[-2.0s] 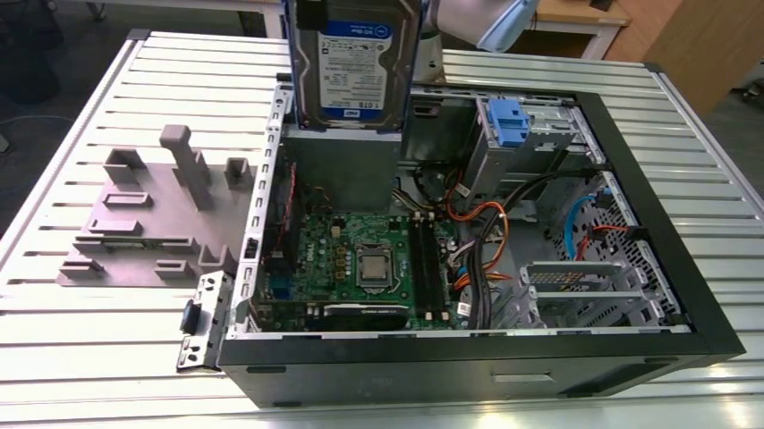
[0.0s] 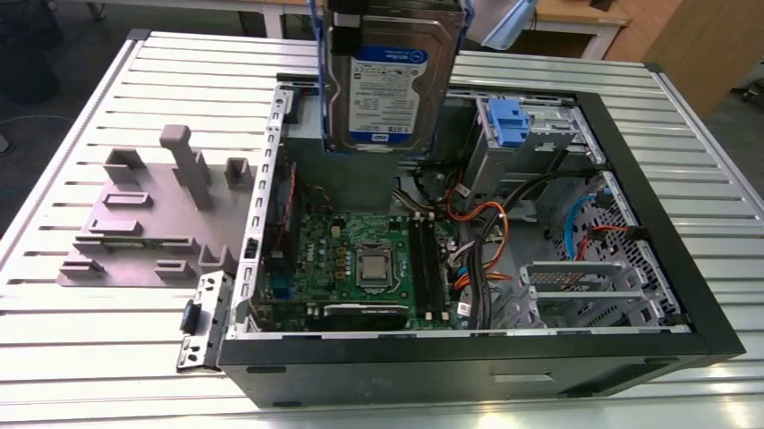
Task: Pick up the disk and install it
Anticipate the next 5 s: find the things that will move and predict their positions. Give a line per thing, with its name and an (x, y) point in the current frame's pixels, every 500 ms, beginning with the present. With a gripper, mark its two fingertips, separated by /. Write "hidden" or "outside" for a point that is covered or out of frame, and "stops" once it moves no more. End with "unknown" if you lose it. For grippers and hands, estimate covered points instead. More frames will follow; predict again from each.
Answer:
hard disk in blue caddy: (387, 80) (401, 83) (406, 83) (406, 83) (406, 85) (406, 86) (406, 89) (407, 91) stops
gripper: (349, 32)/(348, 51) (367, 34)/(367, 53) (367, 34)/(367, 53) (367, 35)/(367, 54) (367, 36)/(367, 55) (367, 38)/(367, 56) (367, 40)/(367, 59) stops

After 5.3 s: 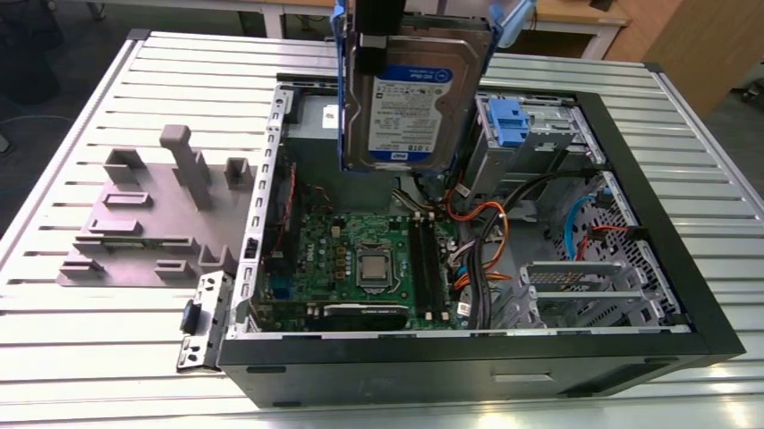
hard disk in blue caddy: (408, 99) (413, 112) (430, 119) (451, 124) (454, 130) (458, 140) (467, 152) (489, 158) (503, 167) (515, 178) (523, 189)
gripper: (368, 51)/(368, 72) (369, 65)/(369, 87) (391, 71)/(393, 93) (411, 74)/(414, 96) (413, 80)/(416, 103) (415, 94)/(418, 118) (425, 104)/(428, 130) (448, 111)/(454, 137) (466, 119)/(472, 145) (472, 134)/(478, 162) (482, 144)/(489, 173)

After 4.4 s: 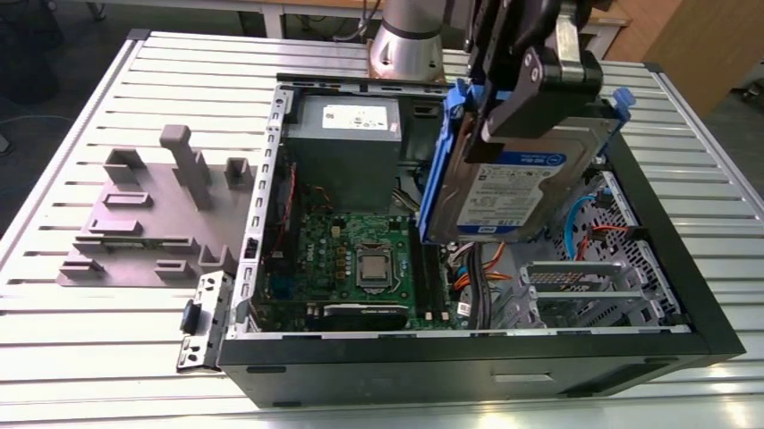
hard disk in blue caddy: (513, 175) (521, 187) (543, 194) (564, 198) (581, 201) (594, 204) (605, 208) (617, 212) (628, 216) (632, 220) (634, 225)
gripper: (471, 131)/(477, 158) (478, 142)/(486, 171) (499, 148)/(507, 177) (526, 153)/(536, 182) (545, 157)/(557, 186) (564, 161)/(576, 189) (581, 165)/(594, 193) (595, 169)/(609, 198) (602, 175)/(616, 204) (606, 181)/(621, 211) (608, 185)/(623, 215)

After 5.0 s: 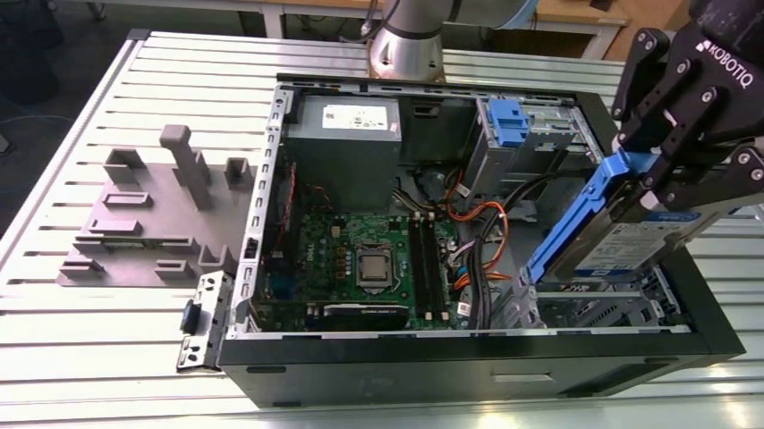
hard disk in blue caddy: (634, 225) (633, 228) (631, 232) (628, 235) (625, 237) (623, 240) (615, 248) (589, 273) (565, 296) stops
gripper: (608, 185)/(623, 215) (607, 190)/(622, 219) (605, 194)/(619, 223) (603, 199)/(616, 227) (600, 204)/(613, 232) (599, 205)/(612, 234) (599, 205)/(612, 234) (595, 205)/(611, 241) (590, 212)/(605, 247) (589, 232)/(593, 241) (586, 243)/(586, 243)

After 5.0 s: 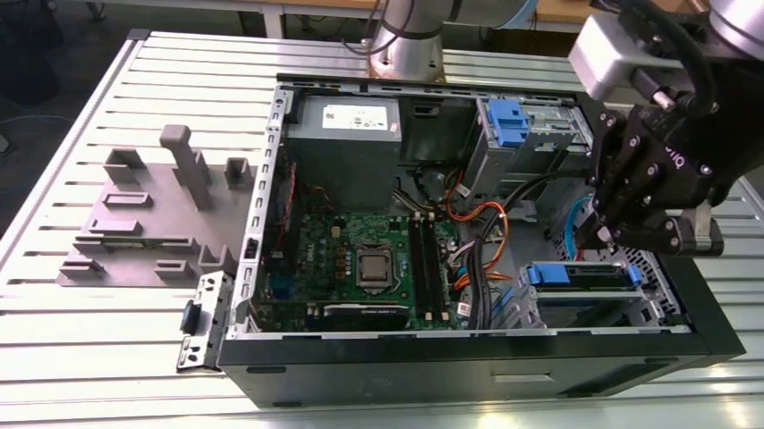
gripper: (586, 243)/(586, 243) (581, 249)/(581, 250) (578, 253)/(578, 253) (577, 253)/(578, 254) (577, 253)/(578, 254) (581, 253)/(581, 254) (592, 254)/(592, 254) (600, 255)/(601, 255) (607, 253)/(607, 254) (609, 249)/(609, 249) (612, 244)/(612, 245)

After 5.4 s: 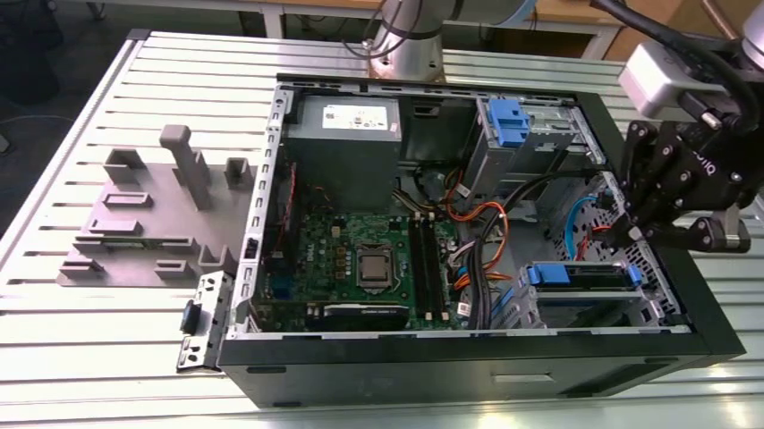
gripper: (617, 241)/(618, 242) (624, 238)/(624, 239) (629, 234)/(629, 235) (628, 231)/(628, 232) (629, 232)/(629, 232) (630, 230)/(630, 230) (630, 228)/(630, 229) (632, 225)/(635, 230) (631, 222)/(638, 235) (628, 219)/(644, 243) (632, 226)/(649, 250)

